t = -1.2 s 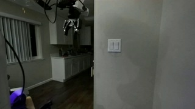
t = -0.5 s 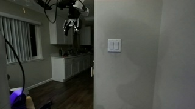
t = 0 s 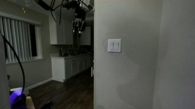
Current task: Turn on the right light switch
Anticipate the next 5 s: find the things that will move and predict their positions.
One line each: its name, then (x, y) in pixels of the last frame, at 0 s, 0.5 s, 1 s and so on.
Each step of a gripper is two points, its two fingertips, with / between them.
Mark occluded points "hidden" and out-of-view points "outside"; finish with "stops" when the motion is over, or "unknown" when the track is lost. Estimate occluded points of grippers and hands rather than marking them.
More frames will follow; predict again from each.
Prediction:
gripper: (79, 37)/(75, 36) (94, 42)/(94, 42) (103, 41)/(103, 41) (112, 40)/(112, 40) (122, 41)/(122, 41) (122, 45)/(122, 45) (120, 42)/(120, 42) (115, 43)/(115, 43) stops

